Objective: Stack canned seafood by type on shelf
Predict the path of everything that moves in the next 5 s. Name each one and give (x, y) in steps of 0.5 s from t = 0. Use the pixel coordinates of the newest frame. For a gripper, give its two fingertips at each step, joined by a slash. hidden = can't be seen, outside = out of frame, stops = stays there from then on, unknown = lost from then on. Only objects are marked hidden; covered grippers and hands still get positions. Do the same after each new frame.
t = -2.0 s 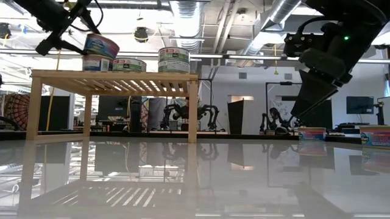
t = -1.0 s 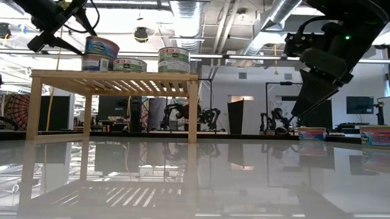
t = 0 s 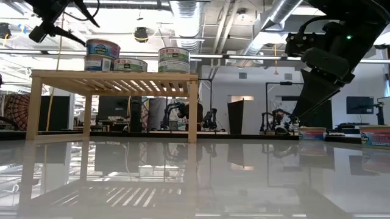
blue and pink seafood can: (103, 49) (108, 50) (108, 50) (108, 50) (103, 50) (87, 49) (75, 50) (77, 51) (79, 52) stops
blue and pink seafood can: (99, 64) (105, 64) (105, 64) (105, 64) (101, 64) (85, 64) (73, 63) (75, 64) (77, 65) stops
robot's left gripper: (89, 44)/(101, 29) (89, 40)/(101, 25) (116, 27)/(126, 16) (121, 40)/(129, 36) (105, 50)/(114, 48) (84, 50)/(94, 49) (75, 48)/(85, 49) (75, 48)/(85, 49) (81, 48)/(91, 49) (81, 42)/(91, 41) (101, 25)/(109, 21)

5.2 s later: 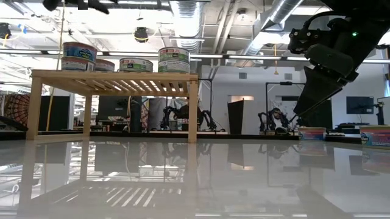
blue Wild Planet salmon can: (379, 136) (379, 136) (379, 136) (379, 136) (379, 136) (379, 136) (372, 136) (334, 137) (297, 137) (282, 137) (282, 137)
robot's left gripper: (111, 10)/(118, 2) (110, 16)/(116, 7) (119, 50)/(128, 45) (127, 66)/(137, 63) (131, 69)/(140, 68) (131, 70)/(140, 69) (130, 72)/(139, 71) (130, 72)/(139, 71) (99, 89)/(107, 89) (111, 85)/(119, 84) (134, 85)/(144, 83)
robot's right gripper: (296, 113)/(300, 113) (293, 111)/(297, 111) (290, 109)/(294, 110) (289, 128)/(294, 126) (327, 125)/(329, 123) (363, 119)/(363, 119) (378, 132)/(378, 132) (332, 132)/(332, 131) (242, 98)/(242, 98) (286, 90)/(286, 90) (345, 130)/(345, 130)

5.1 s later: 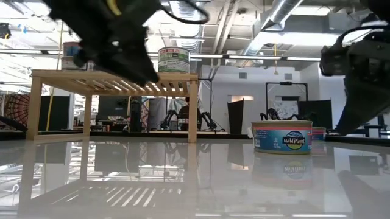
blue Wild Planet salmon can: (282, 137) (265, 137) (248, 137) (238, 137) stops
robot's left gripper: (146, 84)/(156, 81) (182, 73)/(193, 67) (213, 86)/(225, 80) (178, 103)/(189, 101) (169, 95)/(180, 91) (169, 102)/(181, 97) (182, 87)/(193, 79) (176, 94)/(190, 83) (175, 94)/(189, 82) (181, 98)/(194, 89) (182, 98)/(195, 90)
robot's right gripper: (339, 133)/(339, 134) (276, 123)/(276, 124) (284, 133)/(284, 134) (286, 133)/(287, 135) (287, 133)/(289, 137) (290, 115)/(291, 126) (289, 107)/(290, 120) (311, 91)/(312, 104) (316, 101)/(316, 112) (297, 118)/(301, 124) (286, 106)/(292, 122)

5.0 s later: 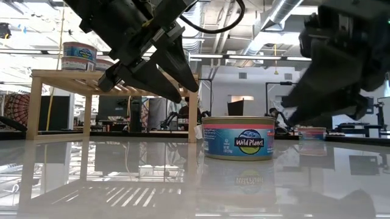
blue Wild Planet salmon can: (238, 137) (234, 137) (225, 137) (219, 137) (228, 137) (245, 137) (264, 136) (269, 136) (270, 137) (274, 135) (280, 129)
robot's left gripper: (182, 98)/(195, 90) (181, 99)/(195, 89) (182, 98)/(195, 88) (178, 100)/(192, 91) (183, 102)/(197, 93) (186, 110)/(201, 99) (214, 125)/(228, 112) (225, 143)/(240, 130) (218, 149)/(232, 138) (216, 148)/(236, 134) (215, 151)/(240, 132)
robot's right gripper: (286, 106)/(292, 122) (255, 115)/(268, 137) (242, 115)/(258, 133) (239, 130)/(249, 139) (240, 131)/(244, 134) (270, 131)/(274, 132) (274, 128)/(278, 130) (279, 129)/(282, 130) (280, 129)/(281, 129) (285, 131)/(286, 131) (299, 137)/(300, 137)

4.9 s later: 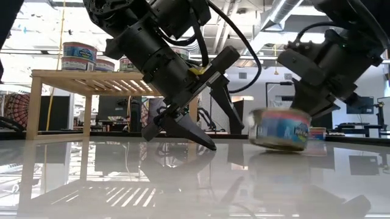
blue Wild Planet salmon can: (280, 129) (279, 127) (278, 125) (278, 124) (280, 124) (281, 124) (280, 124) (274, 124) (268, 125) hidden hidden
robot's left gripper: (215, 150)/(240, 131) (247, 126)/(268, 98) (242, 127)/(262, 102) (235, 126)/(256, 106) (237, 120)/(264, 92) (245, 90)/(282, 73) (255, 110)/(295, 99) (252, 134)/(292, 128) (255, 137)/(271, 134) (279, 19)/(291, 4) outside
robot's right gripper: (293, 133)/(294, 133) (301, 139)/(301, 139) (340, 137)/(340, 137) (387, 134)/(388, 134) (386, 139)/(387, 139) (384, 138)/(385, 137) (384, 136)/(385, 136) (382, 135)/(383, 134) (382, 135)/(383, 135) (387, 136)/(387, 136) outside

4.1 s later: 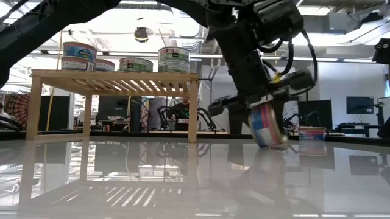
blue Wild Planet salmon can: (267, 125) hidden hidden hidden (99, 16) (94, 42) (98, 46) (101, 48) (103, 49) (104, 50) (101, 51)
robot's left gripper: (263, 135)/(280, 131) outside outside (140, 1)/outside (109, 27)/(114, 12) (104, 51)/(107, 36) (106, 55)/(109, 40) (108, 57)/(109, 43) (110, 59)/(113, 45) (108, 58)/(111, 43) (106, 62)/(110, 48)
robot's right gripper: (382, 135)/(383, 135) (389, 136)/outside outside outside (382, 135)/(383, 135) (374, 135)/(374, 135) (361, 130)/(362, 130) (296, 87)/(296, 87) outside (130, 21)/(130, 21) (117, 26)/(117, 26)

